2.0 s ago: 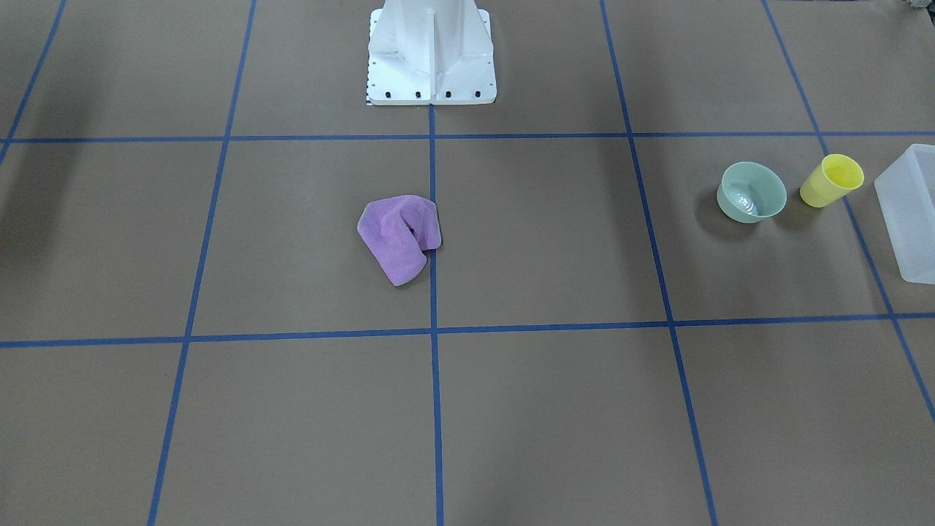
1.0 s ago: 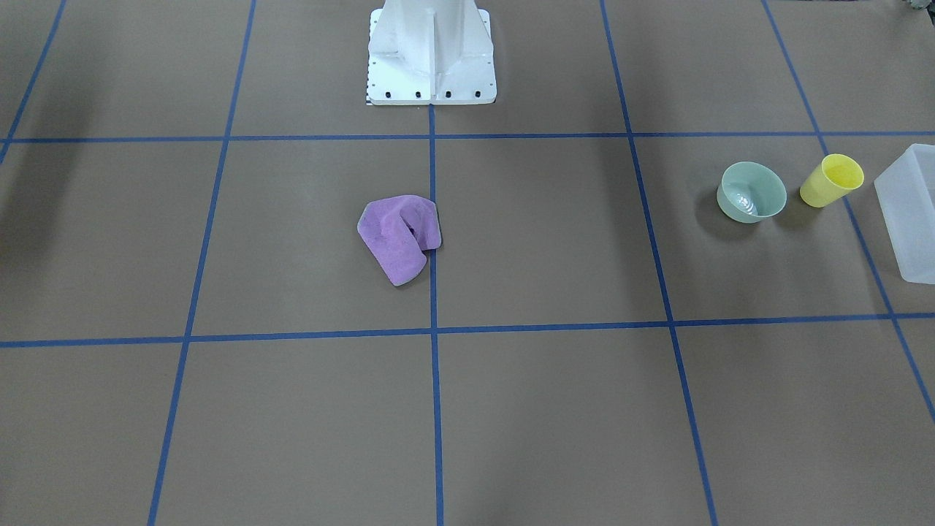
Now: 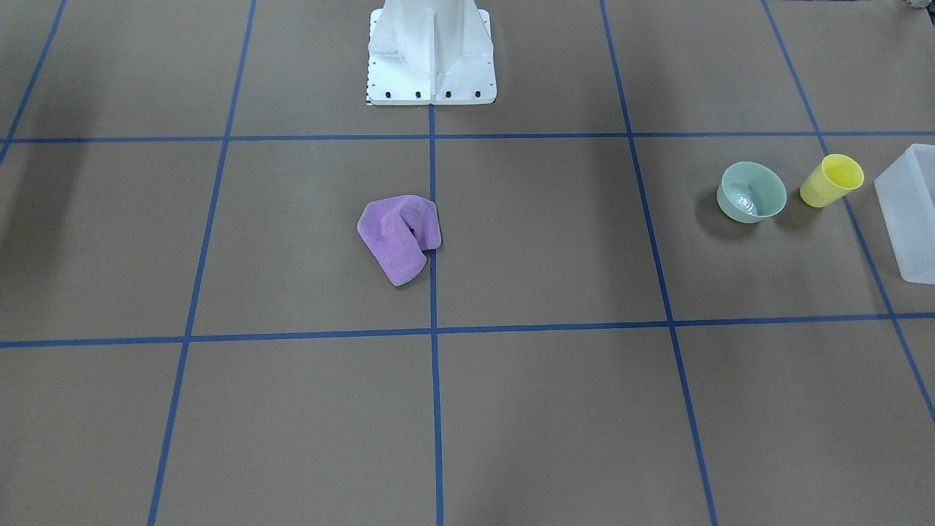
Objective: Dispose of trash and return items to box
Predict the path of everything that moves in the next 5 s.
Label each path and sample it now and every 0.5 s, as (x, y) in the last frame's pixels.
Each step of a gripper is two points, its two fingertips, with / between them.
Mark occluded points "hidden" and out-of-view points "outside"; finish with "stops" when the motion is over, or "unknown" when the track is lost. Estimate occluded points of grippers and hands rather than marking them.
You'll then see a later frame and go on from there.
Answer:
yellow cup: (831, 180) (831, 180) (831, 180) (831, 180) (831, 180) (831, 180) (830, 179) (826, 176) (816, 163) (845, 159) hidden
right gripper: outside outside outside outside (849, 184)/(895, 197) (847, 177)/(885, 188) (845, 172)/(873, 180) (844, 172)/(858, 178) (838, 163)/(843, 168) (869, 157)/(874, 162) outside

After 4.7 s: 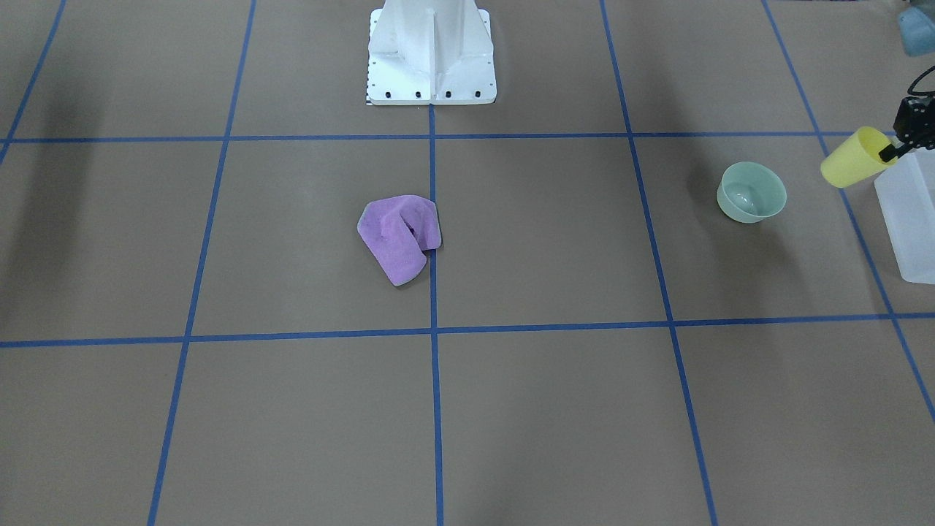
right gripper: (881, 155)/(885, 159) outside outside outside outside outside outside outside outside (808, 209)/(859, 219) (777, 201)/(825, 211)

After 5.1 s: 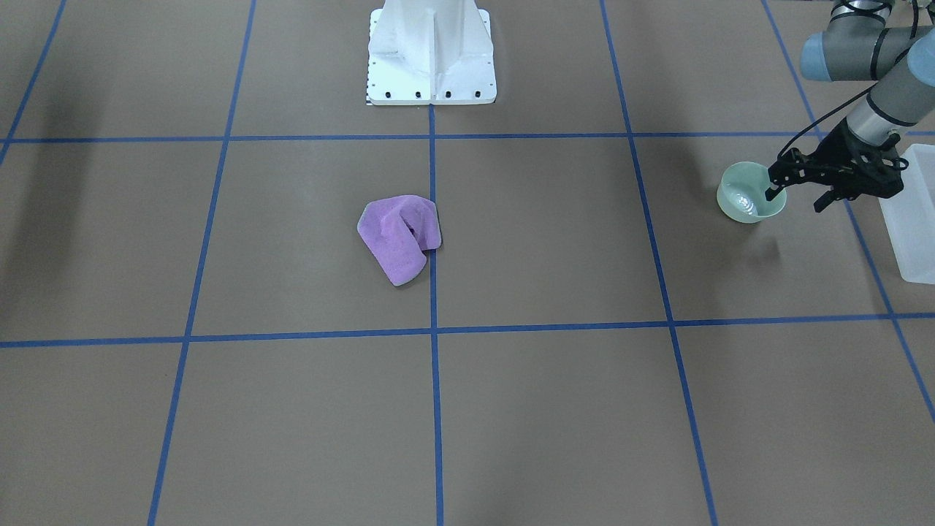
pale green bowl: (751, 191) (751, 191) (784, 186) (822, 180) (849, 175) hidden hidden hidden hidden hidden hidden
right gripper: (768, 199)/(817, 209) (768, 205)/(792, 213) (804, 198)/(819, 204) (846, 189)/(855, 194) (875, 183)/(879, 187) outside outside outside outside outside outside

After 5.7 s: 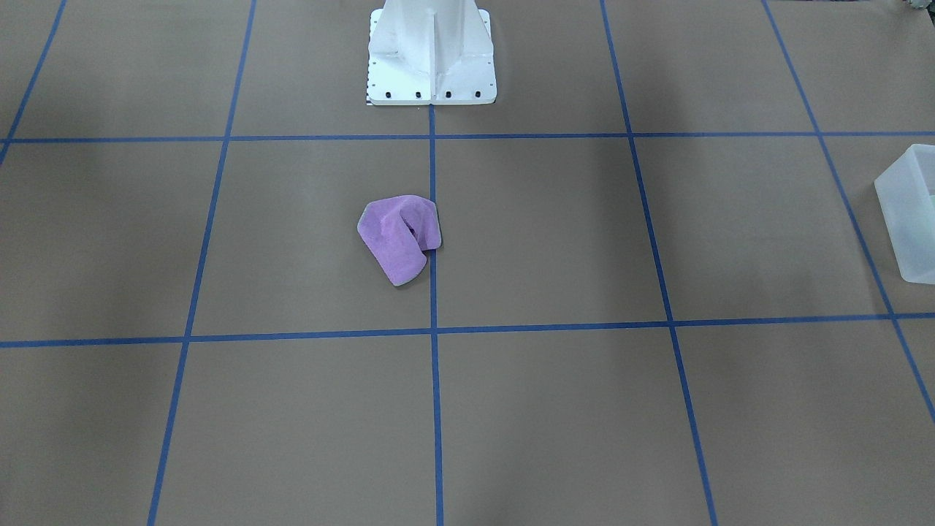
purple cloth: (399, 235) (399, 235) (399, 235) (399, 235) (399, 235) (388, 235) (365, 235) (263, 253) hidden hidden hidden
left gripper: outside outside (253, 177)/(313, 186) (303, 191)/(349, 199) (352, 204)/(385, 212) (368, 212)/(389, 218) (341, 212)/(354, 214) (226, 229)/(237, 232) outside outside outside

